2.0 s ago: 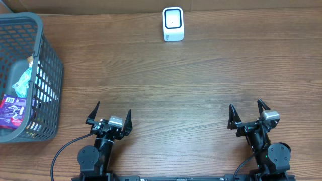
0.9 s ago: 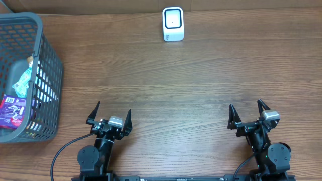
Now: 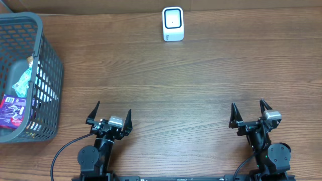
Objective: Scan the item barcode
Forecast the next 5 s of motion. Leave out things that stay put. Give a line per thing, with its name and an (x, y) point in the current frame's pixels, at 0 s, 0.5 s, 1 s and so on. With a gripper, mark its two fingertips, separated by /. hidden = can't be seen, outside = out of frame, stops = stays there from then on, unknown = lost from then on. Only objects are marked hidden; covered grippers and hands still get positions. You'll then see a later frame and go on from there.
left gripper: (99, 101)/(130, 109) (99, 101)/(130, 109) (106, 98)/(137, 112) (117, 82)/(139, 96) (133, 72)/(139, 78) (108, 67)/(109, 70) (51, 72)/(54, 75) (8, 75)/(14, 80) (19, 77)/(28, 86) (15, 93)/(28, 100) (15, 93)/(28, 100)
right gripper: (233, 103)/(262, 99) (237, 100)/(267, 97) (228, 105)/(258, 93) (225, 97)/(247, 86) (219, 93)/(226, 89) (215, 90)/(215, 88) (212, 86)/(212, 84) (210, 83)/(210, 81) stops

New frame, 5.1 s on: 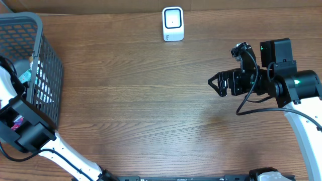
purple packet: (16, 112) (17, 110) hidden hidden hidden (1, 90) (58, 50) (137, 72) (160, 77) stops
left gripper: (15, 93)/(28, 100) outside outside (14, 93)/(26, 98) outside outside (75, 38)/(87, 56) (136, 66)/(150, 65) (140, 60)/(159, 57) (87, 8)/(91, 15) outside

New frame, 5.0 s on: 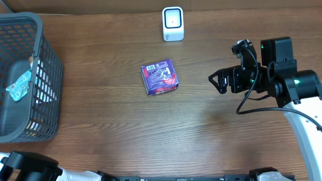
green and yellow pouch: (34, 123) (34, 123) hidden hidden hidden hidden (31, 66) (130, 88) (134, 102) stops
left gripper: outside (19, 88)/(3, 108) (21, 110)/(15, 123) (22, 111)/(16, 123) (15, 88)/(10, 101) (7, 66)/(5, 79) (21, 54)/(23, 64) (122, 80)/(138, 78) (120, 77)/(140, 73) (70, 35)/(68, 51) (30, 62)/(19, 82)

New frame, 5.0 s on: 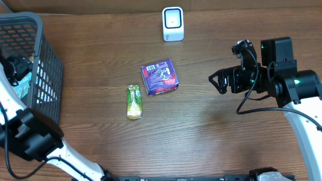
white tube with gold cap: (40, 81) hidden hidden (3, 60) (51, 47) (106, 62) (117, 85) stops
teal wipes packet: (21, 85) (24, 86) (28, 88) (28, 92) stops
left gripper: (29, 61)/(18, 83) outside outside outside (91, 33)/(99, 43) (101, 65)/(112, 68) (82, 83)/(93, 84) (29, 65)/(38, 72) (16, 62)/(18, 75) (37, 73)/(30, 90) (34, 80)/(31, 95)

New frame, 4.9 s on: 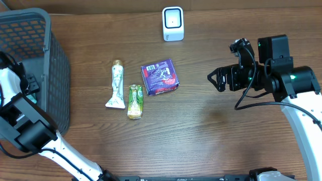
teal wipes packet: (26, 94) (31, 87) (26, 30) (115, 66) (187, 98) (190, 110) stops
left gripper: (34, 80)/(31, 96) (34, 74)/(32, 89) (24, 25)/(31, 43) (116, 58)/(117, 73) (188, 81)/(184, 95) (171, 63)/(169, 81) (138, 54)/(138, 72) (132, 56)/(131, 73) (127, 58)/(125, 73) (123, 64)/(121, 83) (99, 69)/(100, 87)

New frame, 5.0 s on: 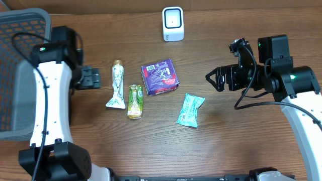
left gripper: (99, 69)/(100, 87) (112, 61)/(110, 80) (117, 47)/(116, 67) stops
right gripper: (205, 78)/(206, 76) (206, 79)/(206, 77) (204, 92)/(204, 90) (206, 101)/(207, 99) (208, 109)/(209, 107) (209, 113)/(210, 111) (207, 112)/(208, 110) (206, 109)/(206, 107) (199, 106)/(200, 104) (188, 105)/(189, 103) (187, 105)/(187, 103)

